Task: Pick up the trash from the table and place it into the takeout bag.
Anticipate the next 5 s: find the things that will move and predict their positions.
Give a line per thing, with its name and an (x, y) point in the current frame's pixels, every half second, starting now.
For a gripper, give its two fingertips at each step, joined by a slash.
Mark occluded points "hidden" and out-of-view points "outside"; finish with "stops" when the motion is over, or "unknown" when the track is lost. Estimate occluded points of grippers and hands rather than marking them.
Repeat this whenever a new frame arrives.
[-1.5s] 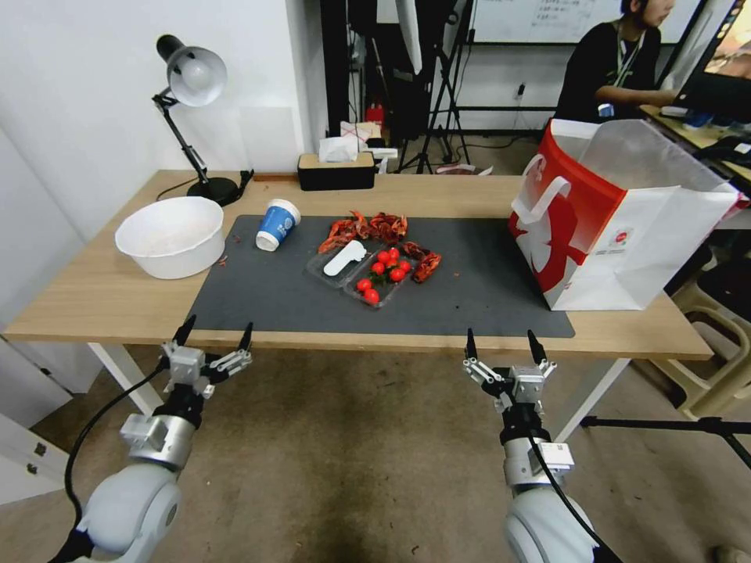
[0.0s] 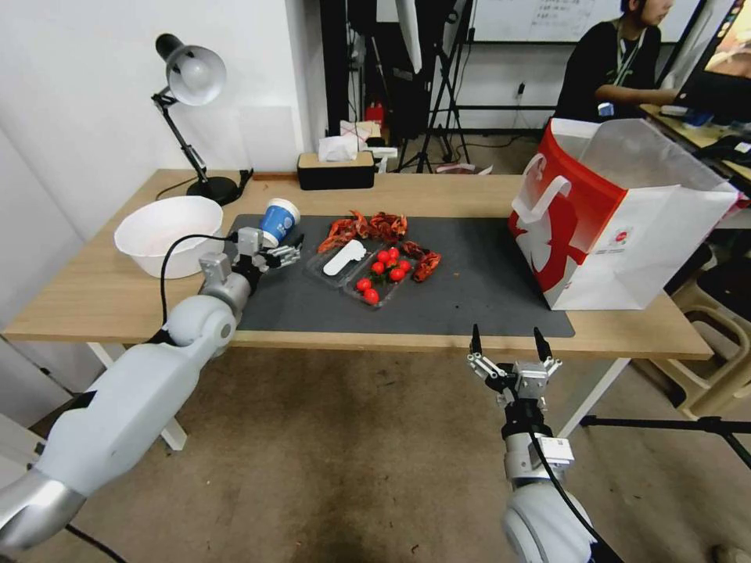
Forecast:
blue and white paper cup: (277, 224) (277, 224) (277, 224) (279, 223) (287, 210) (367, 160) (500, 122) (596, 109) (621, 127) (646, 144) hidden
robot's left gripper: (247, 232)/(289, 237) (267, 224)/(307, 230) (259, 218)/(297, 226) (267, 226)/(286, 230) (281, 220)/(282, 220) (309, 192)/(310, 192) (489, 120)/(490, 120) (600, 119)/(602, 120) (644, 139)/(646, 140) (631, 138)/(655, 153) (604, 117)/(661, 149)

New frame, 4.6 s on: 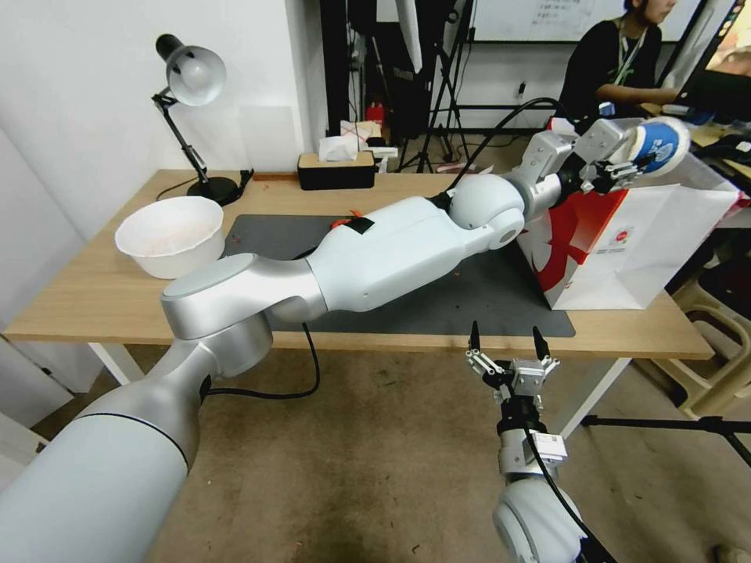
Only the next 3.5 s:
robot's left gripper: (627, 135)/(658, 155) (595, 110)/(654, 141) (448, 126)/(494, 147) (351, 162)/(395, 179) (271, 196)/(317, 210) (215, 247)/(266, 256) (184, 302)/(237, 305) (174, 324)/(229, 325)

